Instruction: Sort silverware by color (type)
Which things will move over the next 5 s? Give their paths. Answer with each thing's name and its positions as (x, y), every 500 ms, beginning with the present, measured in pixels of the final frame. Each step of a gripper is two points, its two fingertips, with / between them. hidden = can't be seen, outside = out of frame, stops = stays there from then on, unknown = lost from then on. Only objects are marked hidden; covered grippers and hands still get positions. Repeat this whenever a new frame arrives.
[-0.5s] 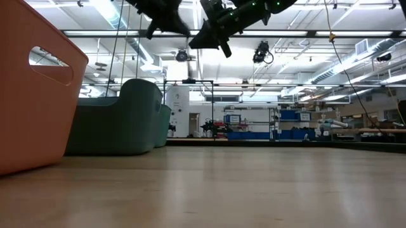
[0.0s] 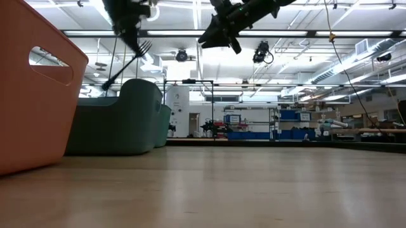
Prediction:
robot's left gripper: (144, 52)/(144, 52) (127, 88)/(127, 89) (139, 66)/(141, 66) (111, 6)/(115, 3) (97, 24)/(99, 18) (108, 62)/(109, 59) (112, 80)/(113, 77) (111, 86)/(112, 84) (110, 87)/(112, 84) (110, 87)/(112, 84) (113, 84)/(113, 81)
robot's right gripper: (198, 41)/(201, 46) (199, 41)/(202, 46) (202, 36)/(206, 42) (237, 8)/(239, 14) (253, 20)/(253, 27) (262, 63)/(262, 70) (262, 74)/(261, 81) (262, 87)/(261, 93) (259, 91)/(259, 97) (261, 94)/(260, 98) (260, 89)/(260, 94)

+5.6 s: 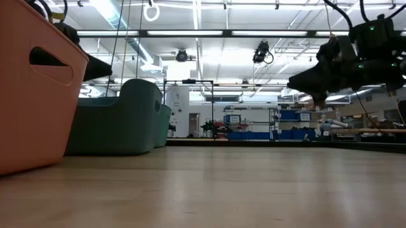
robot's left gripper: (113, 75)/(112, 71) (110, 65)/(109, 60) stops
robot's right gripper: (288, 80)/(286, 85) (299, 46)/(296, 51) (326, 4)/(320, 11) outside stops

